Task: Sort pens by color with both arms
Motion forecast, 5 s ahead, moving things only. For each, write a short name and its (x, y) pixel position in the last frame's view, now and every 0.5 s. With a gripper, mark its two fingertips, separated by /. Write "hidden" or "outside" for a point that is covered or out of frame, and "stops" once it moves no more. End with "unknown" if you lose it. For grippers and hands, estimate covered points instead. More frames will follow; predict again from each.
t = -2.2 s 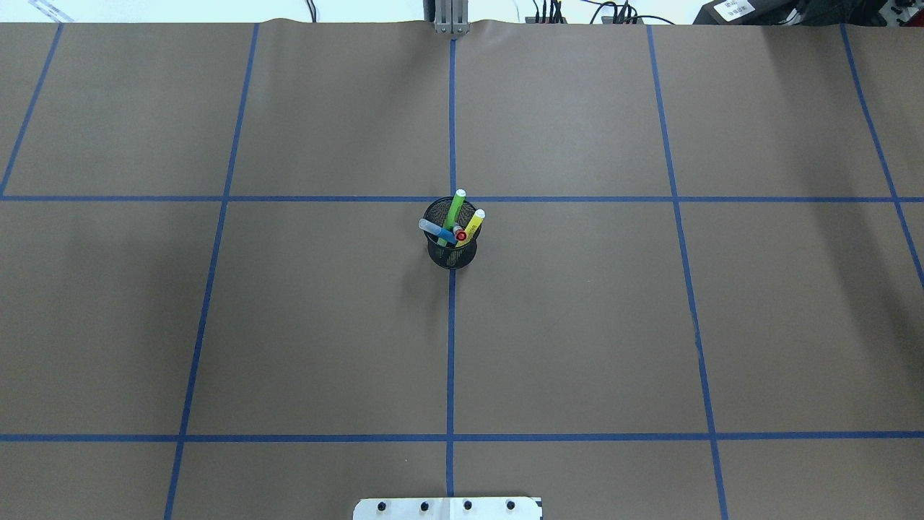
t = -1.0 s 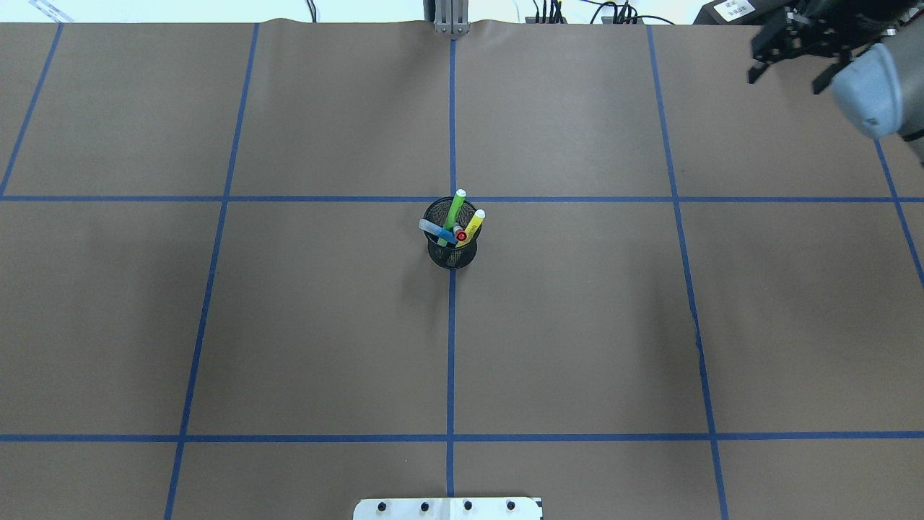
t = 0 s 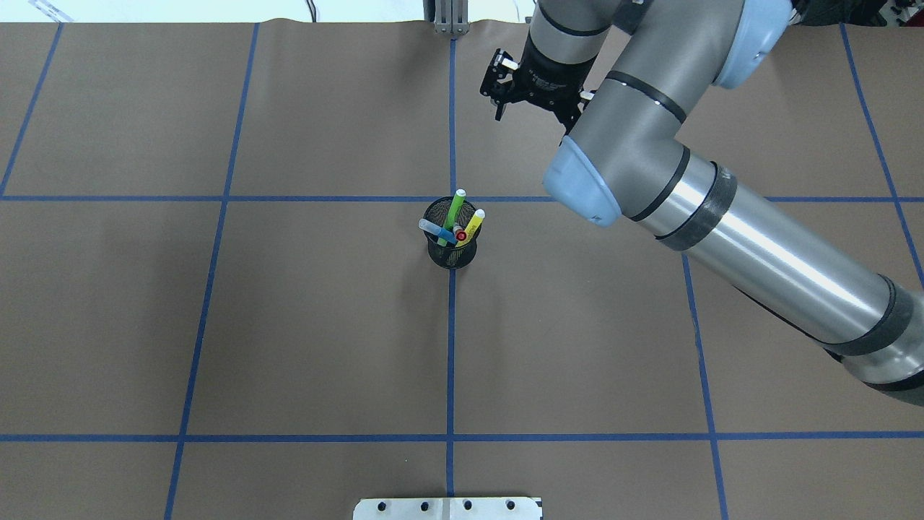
robot's left gripper: outside outside outside outside outside/(44, 65) (37, 92)/(94, 81) (89, 115)/(146, 100) (122, 124)/(179, 109) (139, 126)/(194, 113) stops
robot's right gripper: (500, 117)/(558, 143) (448, 156)/(484, 202) (405, 210)/(429, 261) (416, 172)/(441, 222) (426, 173)/(448, 217) (421, 195)/(440, 234) (420, 216)/(434, 244) (415, 224)/(427, 247) (416, 231)/(426, 248) (415, 228)/(425, 243) (425, 216)/(434, 231)

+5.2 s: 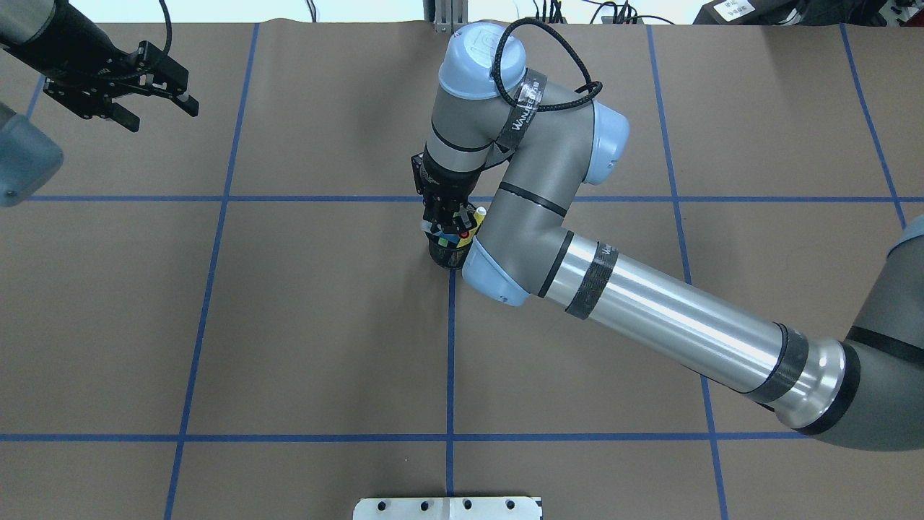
blue pen: (442, 235) (442, 235) (442, 235) hidden hidden (452, 204) (452, 196) (479, 141) hidden hidden hidden
red-capped white marker: (461, 234) (461, 234) (461, 234) hidden hidden (458, 201) stops
yellow pen: (471, 230) (471, 229) (471, 228) (468, 226) (464, 219) (466, 212) (467, 208) stops
robot's left gripper: (142, 125)/(196, 112) (142, 125)/(197, 111) (142, 125)/(197, 111) (143, 124)/(198, 110) (144, 123)/(199, 109) (152, 122)/(207, 106) (174, 119)/(230, 99) (216, 123)/(273, 100) (275, 136)/(336, 107) (330, 163)/(387, 129) (393, 154)/(447, 121)
robot's right gripper: (428, 217)/(436, 229) (427, 219)/(433, 228) (424, 218)/(434, 233) (423, 223)/(431, 235) (426, 217)/(432, 225) (427, 187)/(433, 196) (426, 183)/(432, 192) (446, 136)/(452, 147) (601, 25)/(609, 36) (647, 47)/(657, 51) (593, 131)/(604, 133)

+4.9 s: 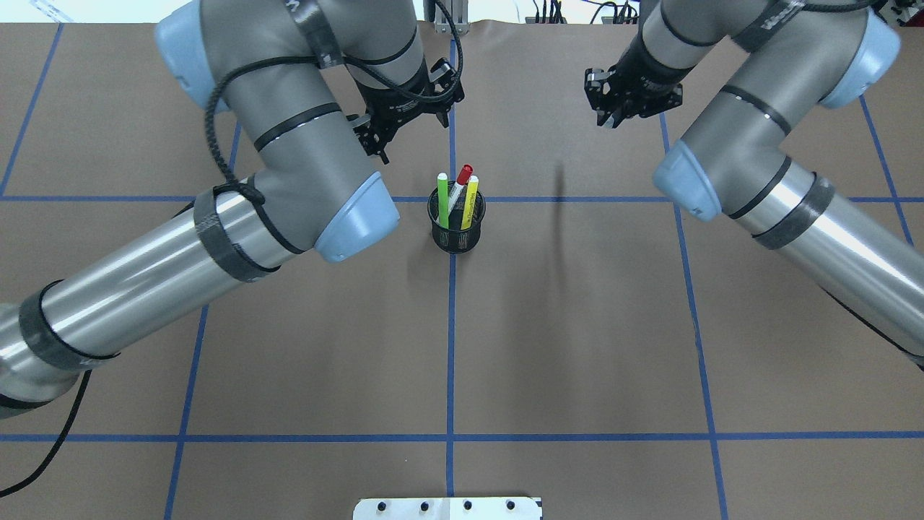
robot's left gripper: (384, 157)/(439, 125) (418, 161)/(462, 122) (443, 193)/(477, 150) (448, 199)/(475, 159) (445, 191)/(467, 156) (448, 186)/(466, 159) (452, 190)/(470, 162) (457, 189)/(471, 167) (460, 184)/(469, 171) (459, 183)/(467, 170) (452, 184)/(459, 175)
robot's right gripper: (602, 118)/(612, 119) (576, 138)/(586, 138) (570, 124)/(579, 125) (568, 124)/(584, 126) (575, 109)/(608, 113) (645, 51)/(701, 69) (682, 32)/(743, 53) stops

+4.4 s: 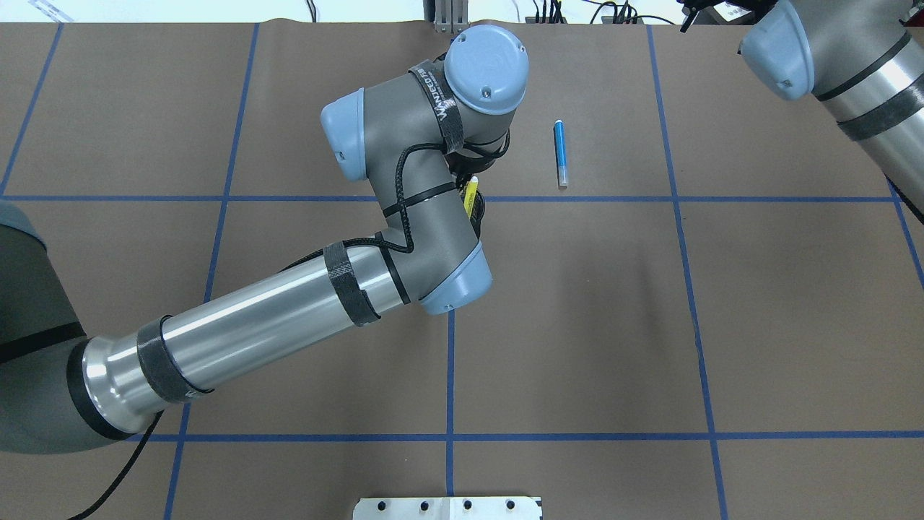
red-capped white marker: hidden hidden (465, 194) hidden hidden hidden (530, 104) hidden hidden hidden hidden
robot's left gripper: (459, 183)/(468, 170) (455, 184)/(462, 173) (450, 183)/(458, 173) (455, 164)/(464, 154) (484, 94)/(493, 84) (507, 92)/(515, 82) (521, 104)/(528, 95) (523, 107)/(544, 83) (528, 81)/(583, 37) (415, 74)/(476, 44) (277, 92)/(341, 79)
robot's right gripper: (685, 30)/(737, 50) (686, 29)/(739, 50) (688, 27)/(741, 48) (704, 5)/(760, 30) outside/(832, 11) (809, 10)/(877, 11) (807, 11)/(874, 4) (800, 9)/(866, 2) (798, 9)/(863, 2) (797, 10)/(862, 5) outside/(782, 12)

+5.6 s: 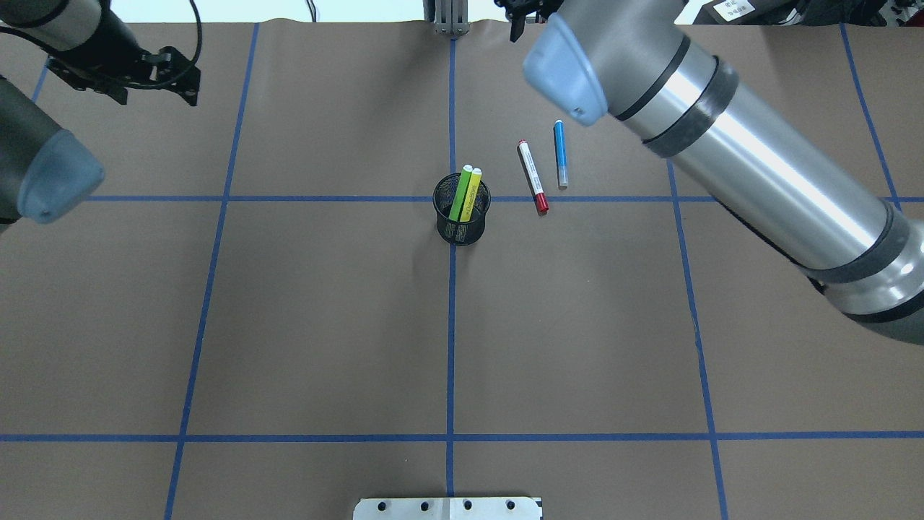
robot's left gripper: (124, 98)/(189, 101) (32, 113)/(96, 125) outside/(50, 130) outside/(42, 128) stops
robot's right gripper: (515, 45)/(571, 80) (475, 107)/(519, 142) (450, 137)/(488, 158) (434, 174)/(469, 187) (442, 170)/(468, 178) (441, 167)/(467, 174) (437, 172)/(464, 179) (437, 176)/(463, 183) (444, 179)/(468, 185) stops

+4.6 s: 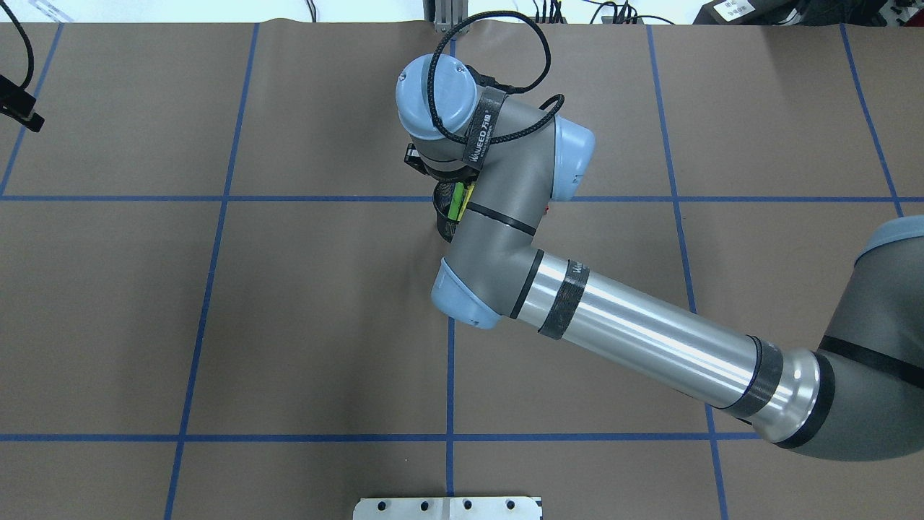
green pen: (458, 198) (457, 196) (459, 195) (459, 195) (458, 195) (455, 194) (456, 195) (455, 195) (449, 187) (462, 159) (508, 104)
robot's left gripper: outside/(38, 126) outside/(37, 130) outside/(36, 132) outside/(34, 134) outside/(33, 134) outside/(40, 126) (41, 81)/(106, 81) (114, 84)/(181, 76) (194, 96)/(260, 80) (254, 88)/(319, 68) (262, 83)/(326, 63)
robot's right gripper: (446, 178)/(467, 183) (449, 175)/(465, 179) (456, 165)/(472, 169) (460, 162)/(474, 166) (459, 163)/(472, 165) (455, 163)/(467, 166) (455, 168)/(468, 172) (455, 170)/(465, 172) (446, 161)/(456, 163) (460, 128)/(471, 131) (506, 65)/(518, 68)

